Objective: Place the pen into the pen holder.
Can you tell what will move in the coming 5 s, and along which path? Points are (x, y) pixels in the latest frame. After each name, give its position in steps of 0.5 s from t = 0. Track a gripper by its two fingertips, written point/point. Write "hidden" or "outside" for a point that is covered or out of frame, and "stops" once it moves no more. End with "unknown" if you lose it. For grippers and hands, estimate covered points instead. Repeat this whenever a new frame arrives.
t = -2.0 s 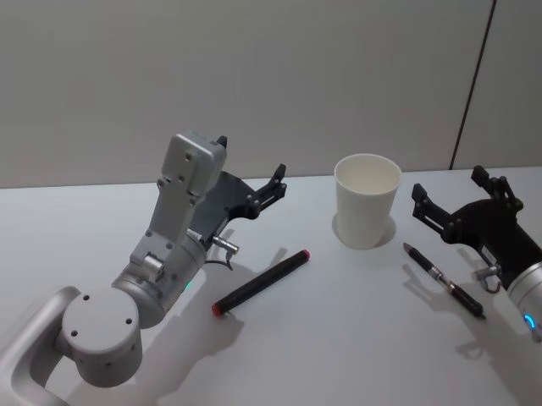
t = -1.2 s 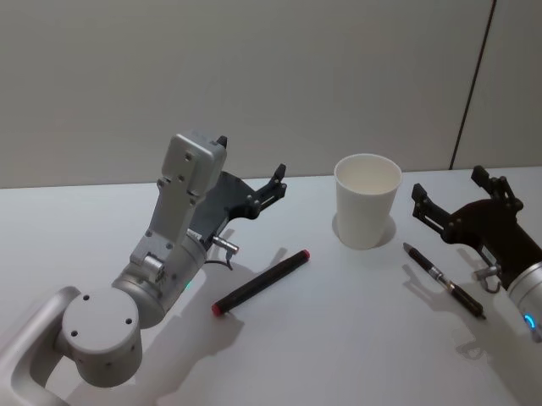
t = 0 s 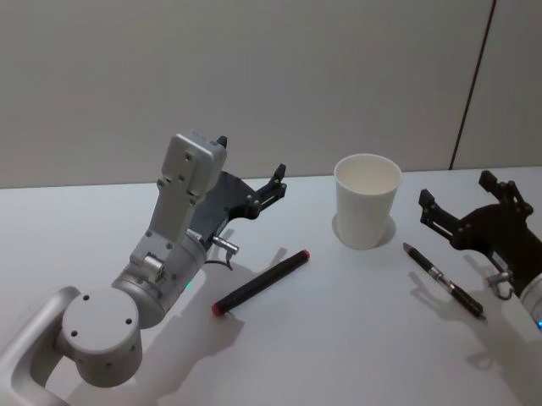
robot's right gripper: (423, 193)/(482, 174) (438, 208)/(498, 189) (454, 234)/(513, 216) (454, 248)/(512, 231) (453, 251)/(511, 233) (441, 254)/(497, 236) (432, 260)/(486, 242) (423, 270)/(475, 252) (417, 276)/(469, 258) (415, 277)/(466, 260) (419, 276)/(459, 262)

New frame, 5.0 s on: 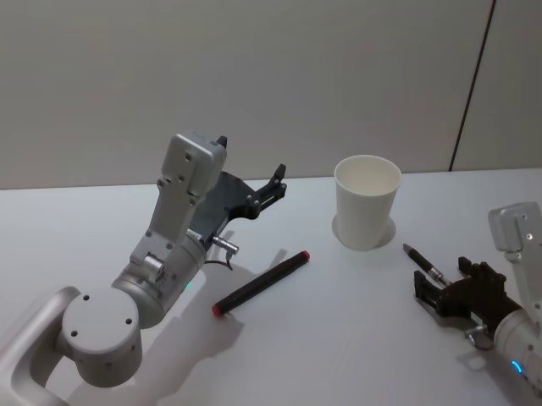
black and silver ballpoint pen: (445, 282) (445, 282) (445, 282) (444, 279) (444, 258) (447, 213) (456, 151) (452, 103) (426, 97) (394, 101) (373, 106)
robot's right gripper: (419, 276)/(459, 262) (420, 275)/(456, 262) (429, 269)/(442, 264) (431, 267)/(438, 264) (432, 247)/(439, 245) (438, 201)/(446, 198) (450, 138)/(458, 135) (448, 90)/(457, 86) (419, 91)/(426, 87) (385, 96)/(392, 91) (366, 102)/(373, 97)

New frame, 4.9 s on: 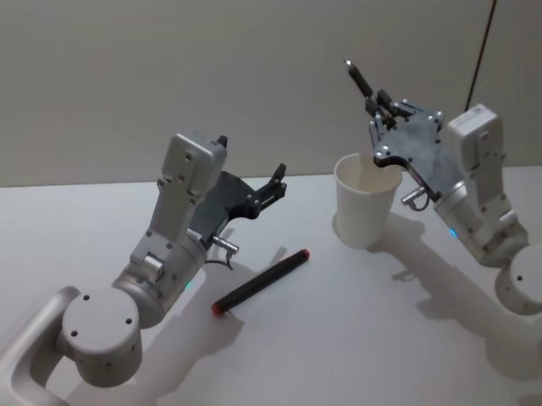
black and silver ballpoint pen: (376, 105) (359, 111) (356, 140) (354, 170) (353, 176) stops
robot's right gripper: (369, 101)/(376, 96) (352, 106)/(358, 101) (344, 111)/(350, 106) (337, 116)/(355, 103) (324, 125)/(367, 95) (340, 122)/(392, 91) (362, 125)/(417, 97) (390, 144)/(446, 121) (410, 170)/(467, 151) (417, 188)/(475, 169) (417, 188)/(474, 170)

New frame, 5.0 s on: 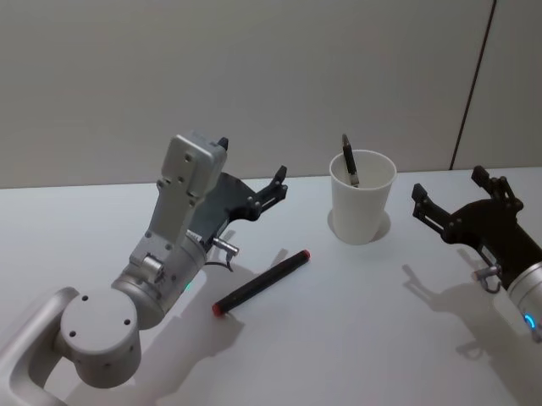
robot's left gripper: (226, 144)/(280, 172) (231, 159)/(283, 189) (230, 187)/(279, 220) (233, 222)/(277, 258) (230, 253)/(269, 290) (225, 269)/(263, 304) (225, 275)/(263, 310) (226, 277)/(263, 311) (229, 281)/(261, 310) (232, 281)/(261, 308) (241, 286)/(255, 299)

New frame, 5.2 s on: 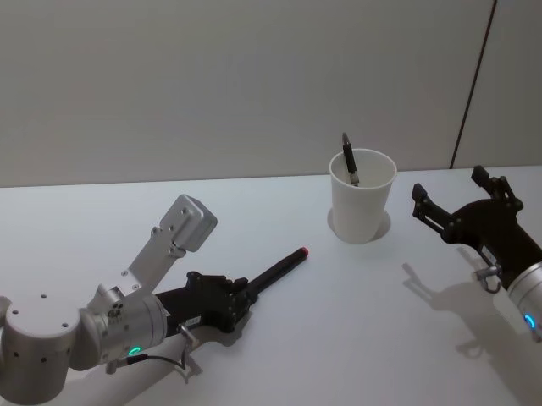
black marker with red ends: (263, 282) (264, 265) (266, 247) (291, 225) (315, 204) (337, 197) (359, 194) (369, 193) stops
robot's left gripper: (244, 288)/(251, 295) (246, 285)/(254, 292) (248, 259)/(255, 266) (259, 226)/(267, 233) (290, 215)/(299, 223) (320, 208)/(329, 216) (338, 207)/(347, 216) (343, 208)/(352, 217) stops
robot's right gripper: (417, 188)/(474, 170) (417, 188)/(474, 170) (417, 188)/(474, 170) (417, 188)/(474, 170) (417, 188)/(474, 170) (417, 188)/(474, 170) (417, 188)/(474, 170) (415, 190)/(472, 171) (421, 204)/(472, 185) (433, 212)/(476, 201) (427, 203)/(459, 206)

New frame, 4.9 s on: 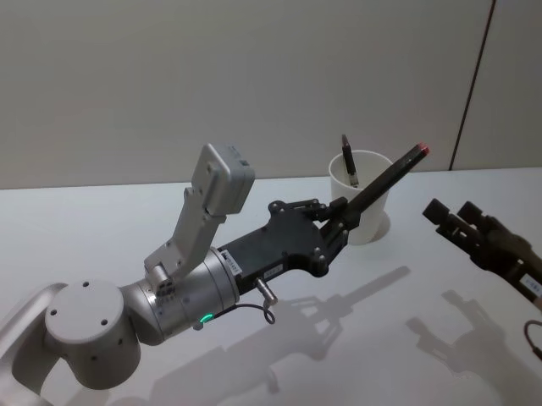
robot's right gripper: (431, 205)/(465, 205) (411, 195)/(439, 205) (404, 182)/(430, 201) (395, 167)/(422, 190) (387, 161)/(414, 187) (374, 159)/(403, 185) (368, 155)/(397, 181) (369, 155)/(396, 179) (376, 160)/(389, 172) (381, 165)/(387, 170) (381, 165)/(388, 171)

